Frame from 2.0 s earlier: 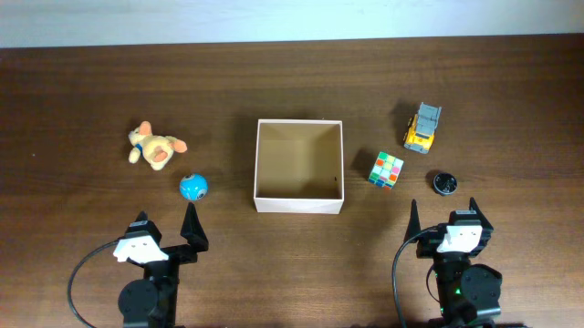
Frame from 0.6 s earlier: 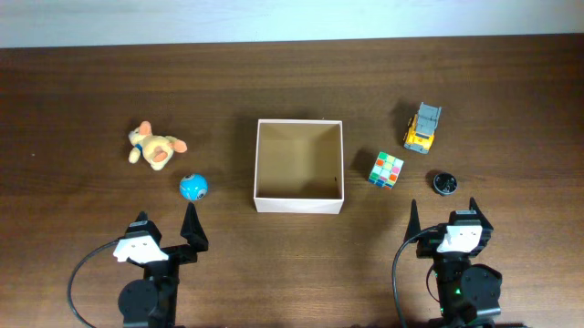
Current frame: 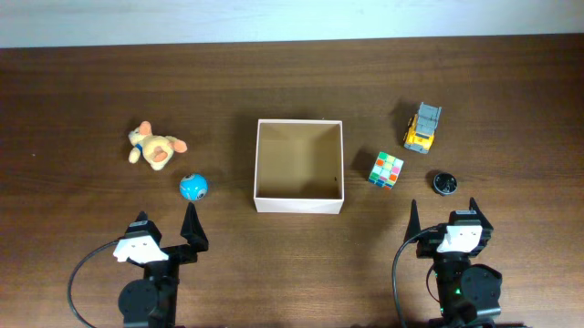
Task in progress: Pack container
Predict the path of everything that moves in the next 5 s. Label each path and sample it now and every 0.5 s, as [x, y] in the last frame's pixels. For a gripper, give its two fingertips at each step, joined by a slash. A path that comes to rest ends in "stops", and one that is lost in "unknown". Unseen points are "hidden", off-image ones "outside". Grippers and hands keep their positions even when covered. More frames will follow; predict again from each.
robot's right gripper: [415, 201]/[465, 200] [407, 203]/[455, 199] [416, 189]/[469, 185] [374, 161]/[409, 161] [386, 149]/[429, 163] [378, 163]/[417, 178] [363, 163]/[400, 175] [370, 164]/[400, 173] [373, 170]/[400, 181] [377, 170]/[397, 178] [378, 171]/[399, 176]

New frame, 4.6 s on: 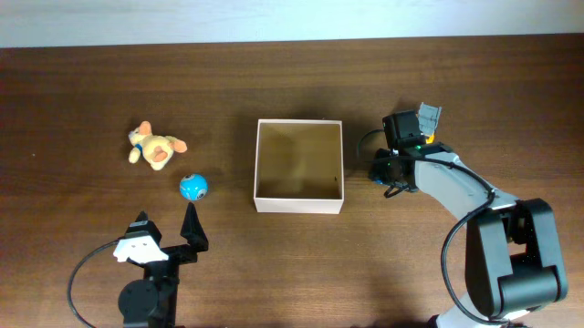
multicoloured puzzle cube: [386, 169] [386, 165] [387, 160] hidden hidden hidden hidden hidden hidden [319, 149] hidden
robot's right gripper: [377, 170]/[398, 177] [378, 172]/[399, 176] [379, 169]/[400, 171] [368, 145]/[391, 144] [319, 138]/[343, 133] [313, 132]/[337, 130] [312, 141]/[334, 140] [311, 145]/[334, 145] [309, 143]/[333, 144] [308, 143]/[333, 143] [282, 153]/[300, 146]

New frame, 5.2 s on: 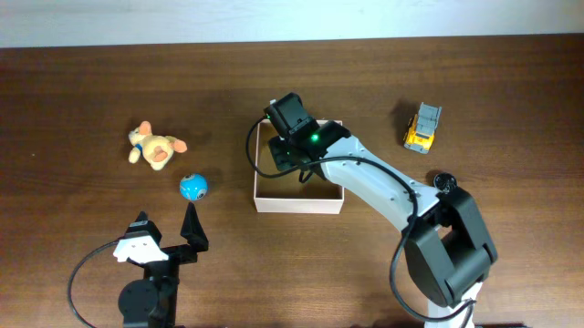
robot's right gripper: [280, 149]/[295, 143] [273, 156]/[287, 150] [276, 152]/[289, 145] [285, 148]/[299, 141] [291, 143]/[305, 137] [301, 143]/[315, 137] [286, 159]/[299, 151] [273, 175]/[285, 165] [282, 166]/[295, 156] [292, 131]/[312, 120] [402, 87]/[442, 89]

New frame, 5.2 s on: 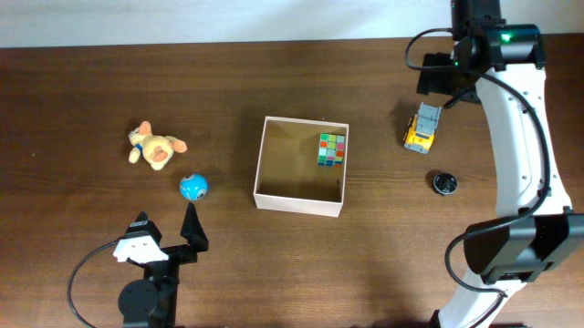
yellow and grey toy truck: [422, 128] [422, 128] [422, 128] [422, 128] [422, 128] [422, 128] [422, 128] [423, 129] [425, 127] [419, 113] [348, 115]
robot's right gripper: [427, 85]/[471, 92] [418, 107]/[458, 117] [404, 125]/[440, 136] [403, 121]/[437, 128] [404, 116]/[438, 123] [408, 121]/[436, 128] [414, 124]/[433, 129] [415, 125]/[431, 129] [417, 129]/[432, 132] [412, 104]/[429, 108] [337, 113]/[354, 112]

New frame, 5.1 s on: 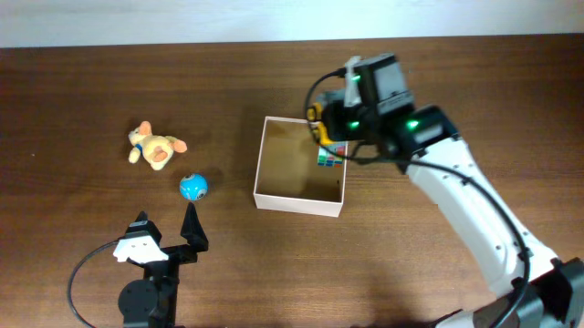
yellow and grey toy truck: [330, 117] [297, 133] [286, 140] [281, 143] [279, 148] [279, 151] stops
robot's right gripper: [320, 117]/[337, 116] [289, 130]/[307, 130] [279, 136]/[296, 139] [276, 136]/[292, 140] [276, 140]/[291, 145] [271, 137]/[291, 143] [270, 141]/[291, 145] [289, 125]/[320, 126] [370, 151]/[420, 163] [415, 155]/[460, 175] [410, 180]/[451, 197]

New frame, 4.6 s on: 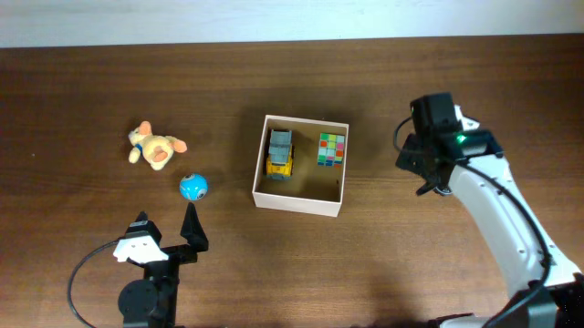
small black round object: [444, 183] hidden hidden [444, 183] [444, 183] [444, 183] [444, 182] [439, 178] [428, 168] [412, 145] hidden
robot's right gripper: [415, 158]/[458, 177] [415, 182]/[455, 200] [428, 178]/[469, 194] [421, 180]/[461, 190] [422, 176]/[456, 184] [431, 177]/[459, 185] [440, 179]/[458, 184] [435, 177]/[453, 182] [419, 162]/[435, 167] [394, 136]/[411, 138] [337, 122]/[355, 118]

